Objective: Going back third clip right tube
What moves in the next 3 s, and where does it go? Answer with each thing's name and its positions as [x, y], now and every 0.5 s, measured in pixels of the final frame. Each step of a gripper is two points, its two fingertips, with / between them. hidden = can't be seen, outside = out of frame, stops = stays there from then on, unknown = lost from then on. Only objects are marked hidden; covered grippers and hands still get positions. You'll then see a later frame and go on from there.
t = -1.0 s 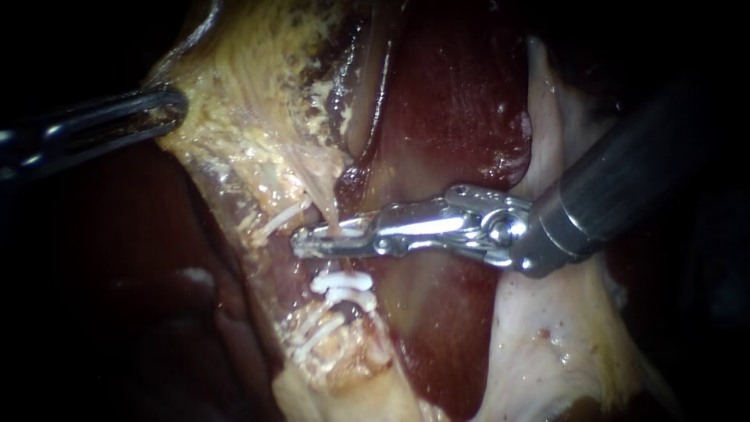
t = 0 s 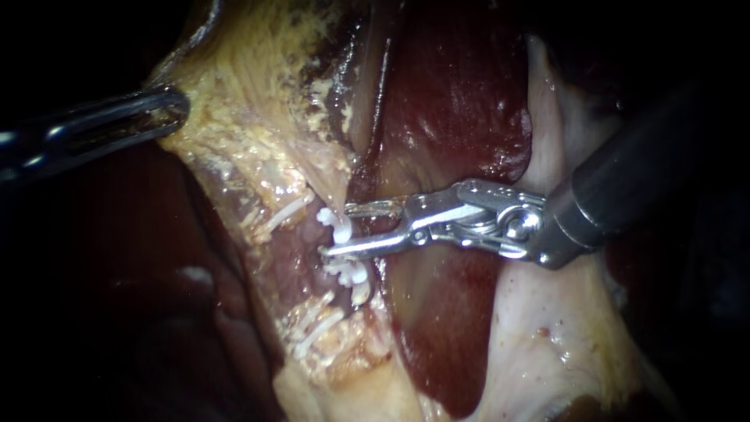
white surgical clip: [334, 225] [330, 239] [330, 232] [330, 235] [333, 238] [356, 237] [373, 237]
yellowish gallbladder with ducts: [287, 147] [285, 147] [286, 147] [286, 147] [291, 149] [317, 155] [336, 158]
left gripper: [187, 102]/[184, 116] [185, 102]/[182, 116] [186, 102]/[183, 116] [185, 102]/[182, 117] [194, 107]/[190, 121] [249, 116]/[245, 130] [299, 118]/[295, 132]
right gripper: [346, 209]/[322, 252] [307, 231]/[299, 285] [345, 209]/[340, 253] [401, 192]/[408, 263] [434, 188]/[446, 265] [441, 192]/[453, 270] [442, 195]/[454, 273]

